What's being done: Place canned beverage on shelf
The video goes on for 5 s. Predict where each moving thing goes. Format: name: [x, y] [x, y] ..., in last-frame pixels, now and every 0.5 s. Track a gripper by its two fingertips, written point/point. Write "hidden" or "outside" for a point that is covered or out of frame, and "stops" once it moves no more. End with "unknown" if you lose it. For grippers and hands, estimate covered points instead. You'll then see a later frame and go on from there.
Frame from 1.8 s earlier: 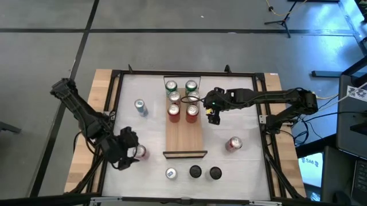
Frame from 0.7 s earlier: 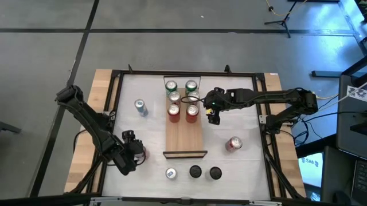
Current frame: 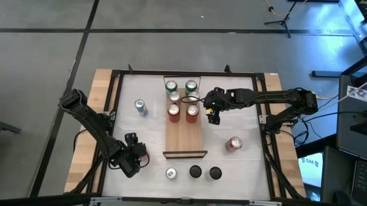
red soda can: [142, 153] [149, 143] [157, 133] [164, 122] [174, 124] hidden hidden hidden hidden hidden hidden
robot's left gripper: [140, 145]/[141, 159] [139, 148]/[140, 159] [143, 134]/[145, 146] [162, 118]/[163, 129] [172, 119]/[172, 130] [173, 120]/[174, 131] stops

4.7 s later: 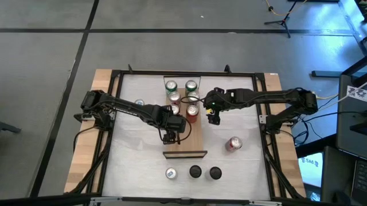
red soda can: [233, 144] [233, 144] [233, 144] [233, 144] [233, 144] [233, 144] [233, 144] [233, 144] [233, 145] [227, 142] [213, 126]
robot's left gripper: [172, 120]/[174, 133] [170, 119]/[172, 133] [166, 122]/[167, 135] [161, 122]/[162, 136] [160, 125]/[162, 139] [161, 125]/[163, 140] [162, 126]/[165, 140] [163, 126]/[165, 140] stops
robot's right gripper: [206, 115]/[209, 101] [207, 115]/[209, 101] [212, 114]/[214, 100] [227, 139]/[224, 123] [236, 149]/[233, 132] [240, 150]/[238, 135] [237, 151]/[236, 137] [234, 152]/[233, 138] [234, 151]/[233, 138] [229, 149]/[228, 138] [216, 130]/[217, 119]

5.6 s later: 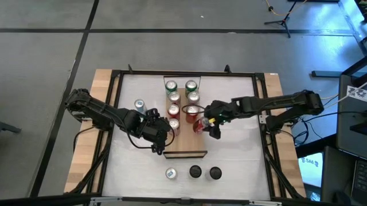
robot's right gripper: [203, 129]/[205, 118] [198, 129]/[200, 118] [197, 129]/[199, 119] [197, 130]/[199, 118] [197, 130]/[199, 118] [197, 130]/[198, 118] [195, 130]/[196, 118] [194, 130]/[196, 118] [196, 127]/[198, 115] [213, 119]/[216, 106] [212, 121]/[215, 109]

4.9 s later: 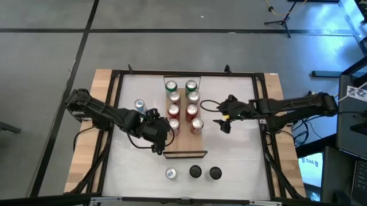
slim blue and silver can: [141, 108] [141, 108] [141, 108] [141, 108] [141, 108] [141, 107] [140, 106] [137, 105] [134, 103] [131, 102] [132, 101]
robot's left gripper: [164, 123]/[167, 138] [164, 123]/[167, 138] [164, 123]/[167, 138] [159, 110]/[164, 124] [143, 87]/[150, 98] [136, 92]/[143, 102] [139, 97]/[145, 107] [136, 94]/[146, 101] [128, 99]/[140, 103] [125, 104]/[137, 105] [128, 102]/[140, 102]
robot's right gripper: [213, 120]/[217, 108] [206, 126]/[209, 115] [200, 128]/[203, 118] [203, 127]/[206, 116] stops

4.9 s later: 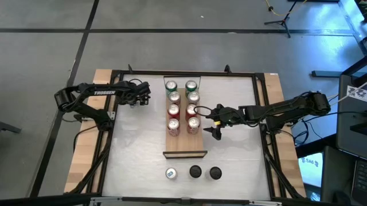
slim blue and silver can: [132, 101] [133, 100] [134, 100] [134, 101] [141, 103] [150, 104] [153, 113] [157, 120] [158, 121] [161, 120] [161, 122]
robot's left gripper: [128, 103]/[140, 103] [127, 99]/[139, 99] [127, 99]/[139, 98] [131, 103]/[138, 103] [142, 105]/[149, 105] [148, 110]/[153, 109] [149, 120]/[153, 119] [153, 127]/[157, 125] [154, 128]/[159, 125] [157, 126]/[163, 122] [158, 131]/[163, 126]
robot's right gripper: [203, 129]/[206, 118] [203, 129]/[206, 118] [203, 129]/[206, 118] [203, 129]/[206, 118] [203, 133]/[204, 121] [203, 127]/[201, 113] [199, 120]/[197, 103] [183, 120]/[183, 103] [169, 128]/[166, 112] [164, 126]/[163, 111] [164, 125]/[163, 111]

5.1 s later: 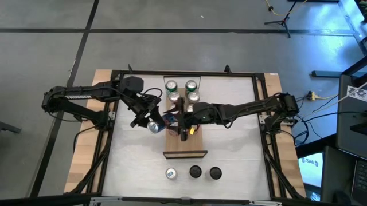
slim blue and silver can: [161, 123] [161, 123] [161, 123] [161, 123] [161, 123] [163, 121] [166, 119] [168, 104] [175, 82] [179, 76] [178, 76]
robot's left gripper: [158, 131]/[164, 126] [158, 131]/[165, 125] [158, 130]/[165, 125] [158, 130]/[164, 126] [158, 130]/[164, 127] [156, 126]/[160, 122] [150, 125]/[153, 120] [148, 100]/[145, 107] [161, 91]/[162, 101] [175, 77]/[179, 87] [172, 70]/[177, 80]
robot's right gripper: [164, 125]/[163, 112] [164, 125]/[164, 114] [165, 126]/[164, 115] [165, 126]/[164, 116] [165, 126]/[164, 116] [167, 125]/[166, 114] [170, 123]/[169, 113] [170, 109]/[172, 98] [175, 88]/[182, 80] [179, 83]/[187, 75] [178, 84]/[186, 76]

